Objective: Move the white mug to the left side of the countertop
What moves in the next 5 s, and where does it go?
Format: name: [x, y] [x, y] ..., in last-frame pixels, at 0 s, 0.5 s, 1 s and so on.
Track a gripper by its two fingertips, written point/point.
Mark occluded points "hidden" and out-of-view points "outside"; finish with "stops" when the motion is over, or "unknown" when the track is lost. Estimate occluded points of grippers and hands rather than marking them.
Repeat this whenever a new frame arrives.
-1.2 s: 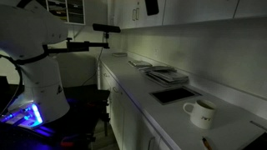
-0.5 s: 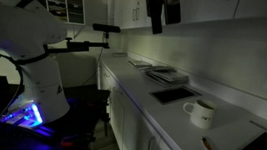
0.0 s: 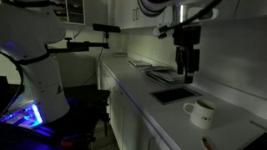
white mug: [202, 114] [202, 114] [202, 114] [202, 114] [200, 113] [195, 108] [183, 105] [171, 103] [162, 102] [161, 101] [163, 102]
gripper: [189, 82]/[180, 74] [203, 105]/[197, 93] [208, 111]/[204, 100] [209, 116]/[207, 110] [205, 116]/[204, 115] [202, 111]/[201, 110] [192, 107]/[191, 106] [175, 104]/[175, 103] [168, 103]/[167, 102] [166, 103]/[166, 103] [171, 105]/[170, 104]

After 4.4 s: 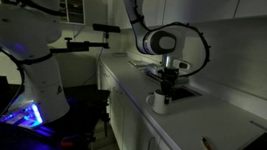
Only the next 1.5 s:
white mug: [161, 101] [163, 102] [165, 103] [167, 103]
gripper: [167, 103]/[166, 102] [169, 105]/[168, 104] [175, 105]/[173, 103] [185, 90]/[175, 83]

